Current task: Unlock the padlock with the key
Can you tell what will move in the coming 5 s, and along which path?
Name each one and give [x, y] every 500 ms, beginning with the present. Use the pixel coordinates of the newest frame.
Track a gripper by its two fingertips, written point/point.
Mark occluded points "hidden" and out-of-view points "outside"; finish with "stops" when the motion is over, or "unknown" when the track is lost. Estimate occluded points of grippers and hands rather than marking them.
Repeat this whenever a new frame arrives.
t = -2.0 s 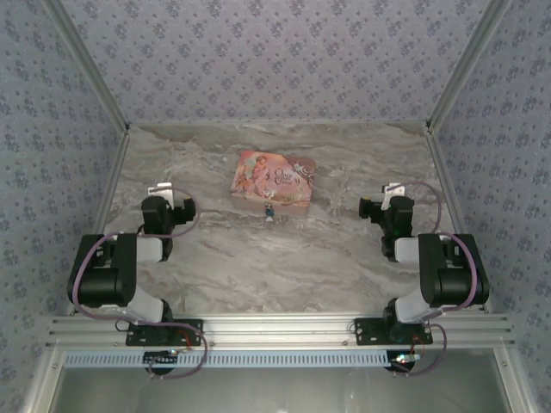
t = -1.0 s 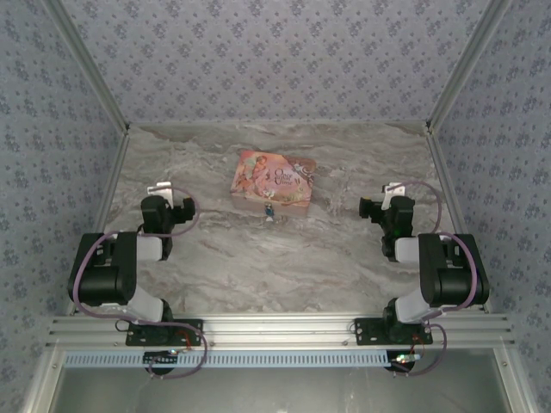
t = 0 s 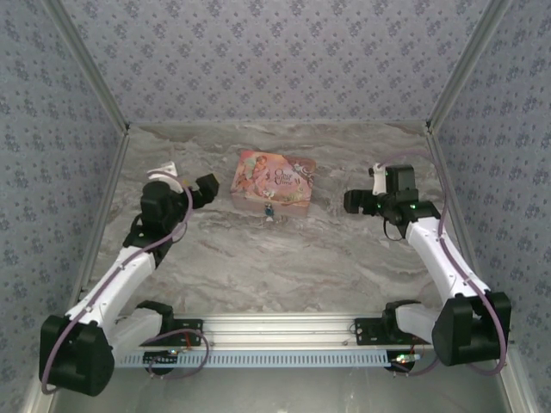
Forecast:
small metal key: [345, 251] [345, 251] [345, 251] [345, 251] [345, 251] [345, 251] [338, 243] [320, 207] [305, 178] [299, 171] [301, 171]
robot's left gripper: [186, 182]/[212, 175] [229, 190]/[252, 185] [229, 188]/[252, 182] [229, 188]/[252, 182] [228, 188]/[251, 182] [228, 189]/[251, 183] [228, 184]/[251, 178] [241, 174]/[262, 169] [280, 167]/[294, 167] [290, 167]/[299, 167] [289, 167]/[298, 166]
robot's right gripper: [349, 199]/[376, 199] [337, 231]/[356, 231] [337, 245]/[350, 245] [338, 249]/[349, 249] [341, 252]/[348, 252] [346, 252]/[347, 252] [339, 247]/[340, 247] [322, 204]/[322, 204] [311, 174]/[311, 174] [303, 170]/[303, 170] [305, 170]/[305, 170]

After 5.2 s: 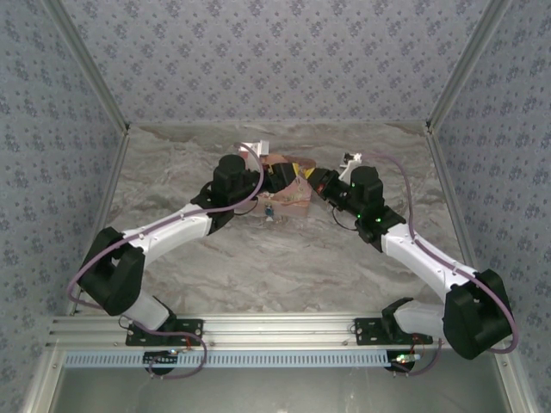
small metal key: [302, 171] [302, 174] [300, 175] [299, 172] [295, 170] [296, 174] [296, 177] [294, 178] [291, 183] [280, 205] [275, 219]
robot's left gripper: [288, 167]/[297, 167] [293, 169]/[302, 169] [299, 169]/[301, 169] [297, 168]/[297, 168] [287, 167]/[287, 167] [292, 170]/[292, 170] [293, 173]/[293, 173] [294, 172]/[294, 172] [287, 167]/[293, 172] [252, 187]/[272, 190] [250, 212]/[270, 214]
robot's right gripper: [308, 173]/[308, 173] [307, 176]/[307, 176] [301, 178]/[302, 178] [303, 174]/[307, 177] [310, 174]/[321, 175] [301, 187]/[307, 180] [292, 188]/[296, 182] [291, 185]/[292, 183] [293, 185]/[293, 185] [299, 190]/[299, 190] [290, 186]/[290, 186]

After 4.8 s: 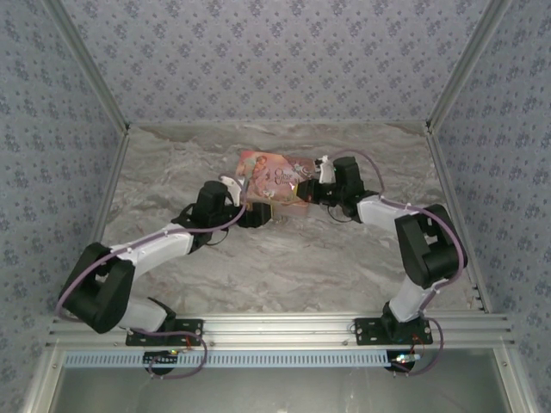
pink illustrated box: [273, 183] [273, 183] [273, 183] [273, 183] [274, 182] [274, 182] [278, 183] [285, 187] [290, 190] stops
robot's left gripper: [249, 206]/[270, 209] [253, 213]/[273, 215] [256, 213]/[275, 215] [261, 213]/[276, 215] [266, 213]/[279, 216] [263, 210]/[274, 213] [255, 206]/[270, 209] [240, 193]/[261, 197] [241, 181]/[266, 181] [237, 187]/[263, 185] [230, 195]/[256, 192]
robot's right gripper: [294, 190]/[294, 190] [289, 187]/[290, 187] [289, 187]/[289, 187] [289, 187]/[289, 187] [288, 188]/[289, 188] [286, 189]/[286, 189] [286, 190]/[286, 190] [291, 201]/[292, 201] [294, 204]/[295, 204] [295, 208]/[295, 208] [288, 216]/[288, 216]

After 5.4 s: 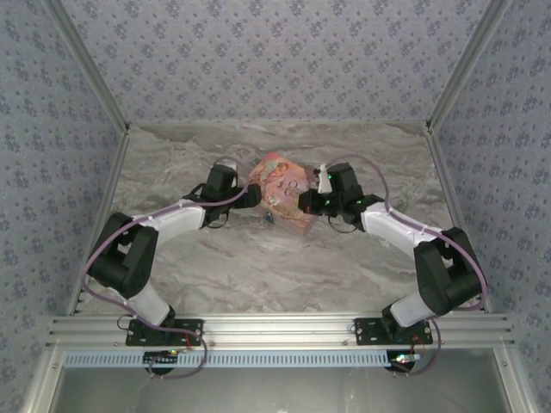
pink illustrated box: [287, 193] [283, 194] [281, 196] [279, 198] stops
small blue padlock: [269, 217] [267, 219] [265, 221] [263, 223] stops
robot's left gripper: [229, 195]/[255, 192] [226, 198]/[252, 194] [221, 204]/[247, 200] [230, 219]/[253, 223] [246, 221]/[262, 228] [252, 224]/[267, 231] [254, 225]/[267, 230] [258, 223]/[269, 228] [260, 225]/[270, 229] stops
robot's right gripper: [298, 203]/[298, 203] [301, 187]/[301, 187] [292, 194]/[292, 194] stops

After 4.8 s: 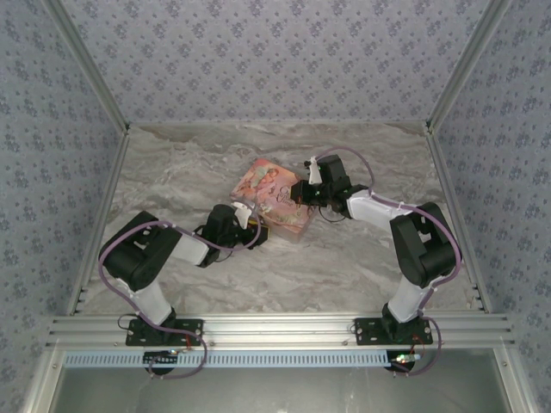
pink illustrated box: [276, 199] [276, 199] [277, 198] [283, 195] [291, 192] [289, 191] [287, 190] stops
small blue padlock: [260, 225] [260, 225] hidden [267, 215] [272, 213] [274, 210] [276, 208] stops
robot's left gripper: [262, 226]/[269, 229] [262, 226]/[267, 228] [261, 223]/[266, 224] [268, 220]/[273, 220] [272, 220]/[276, 220] [274, 216]/[279, 215] [277, 214]/[281, 213] stops
robot's right gripper: [291, 194]/[291, 194] [290, 193]/[290, 194] [295, 194]/[296, 194] [302, 213]/[302, 213] [301, 220]/[301, 220] [297, 227]/[297, 226] [298, 227]/[298, 227] [295, 224]/[296, 224] [287, 228]/[287, 228] [287, 222]/[287, 222] [286, 220]/[287, 220]

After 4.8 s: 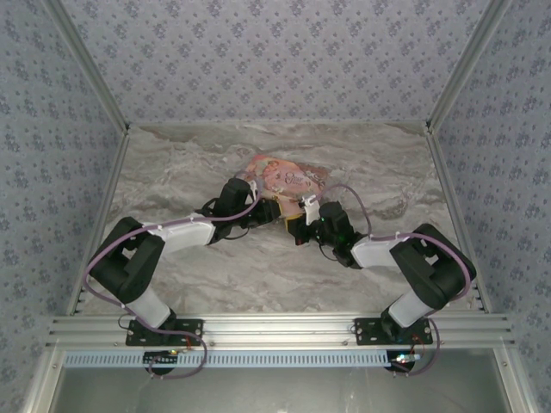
small metal key: [281, 219] [281, 219] [281, 218] [279, 218] [278, 214] [277, 213] [277, 214] [274, 219] stops
robot's left gripper: [276, 212]/[281, 211] [276, 213]/[281, 211] [277, 212]/[281, 210] [277, 211]/[281, 208] [277, 208]/[281, 206] [277, 206]/[281, 203] [277, 209]/[282, 205] [268, 218]/[279, 209] [259, 222]/[267, 212] [264, 219]/[269, 211] [272, 218]/[274, 211]
robot's right gripper: [286, 220]/[287, 220] [287, 219]/[287, 219] [286, 218]/[287, 218] [284, 216]/[285, 216] [282, 211]/[283, 211] [282, 209]/[282, 209] [283, 212]/[283, 212] [280, 215]/[280, 215] [279, 218]/[279, 218] stops

